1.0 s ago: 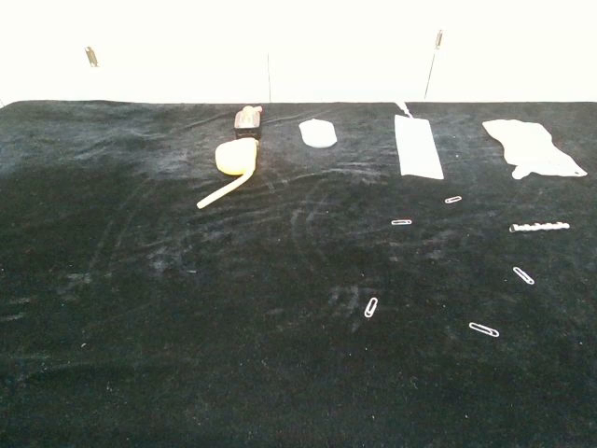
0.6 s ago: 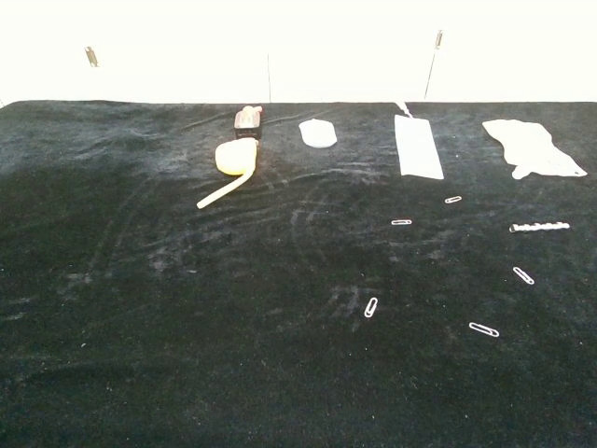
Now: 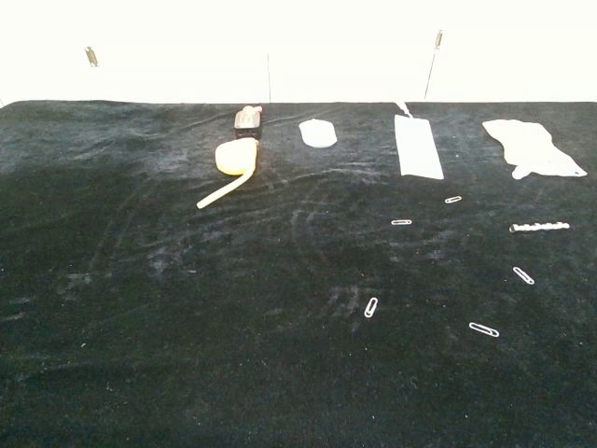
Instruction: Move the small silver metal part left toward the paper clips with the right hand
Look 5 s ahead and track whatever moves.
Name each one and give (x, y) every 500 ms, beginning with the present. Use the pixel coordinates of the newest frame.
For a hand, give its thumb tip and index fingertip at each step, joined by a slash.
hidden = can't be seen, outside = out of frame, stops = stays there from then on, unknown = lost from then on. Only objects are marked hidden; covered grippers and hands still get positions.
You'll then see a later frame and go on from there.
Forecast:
silver twisted metal rod: (539, 227) (539, 227) (539, 227) (539, 227) (539, 226) (540, 224) (536, 220) (532, 207) (523, 193) (493, 184) (476, 188)
right robot hand: outside (595, 214)/(587, 193) (585, 225)/(570, 207) (564, 230)/(553, 217) (557, 232)/(550, 221) (555, 232)/(553, 223) (551, 225)/(549, 218) (546, 212)/(546, 204) (537, 198)/(538, 190) (506, 189)/(506, 180) (488, 192)/(488, 184)

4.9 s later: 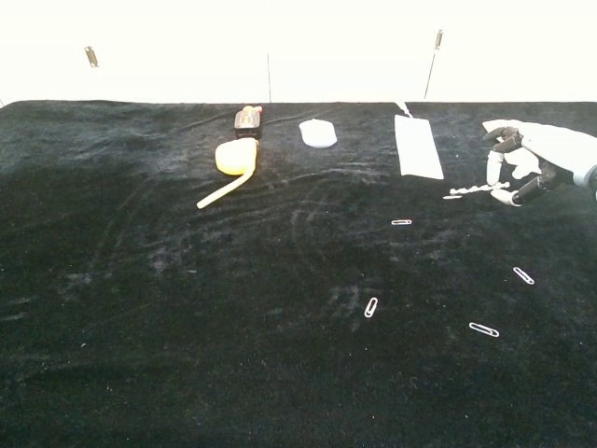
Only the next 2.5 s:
silver twisted metal rod: (479, 189) (460, 185) (426, 203) (422, 209) (458, 191) (543, 184)
small paper clip: (452, 197) (432, 194) (401, 213) (397, 217) (431, 199) (515, 191)
small paper clip: (401, 222) (401, 222) (401, 222) (400, 221) (436, 200) (521, 191)
right robot hand: (492, 192)/(492, 185) (472, 189)/(473, 181) (438, 206)/(438, 198) (434, 214)/(434, 205) (468, 197)/(468, 188) outside

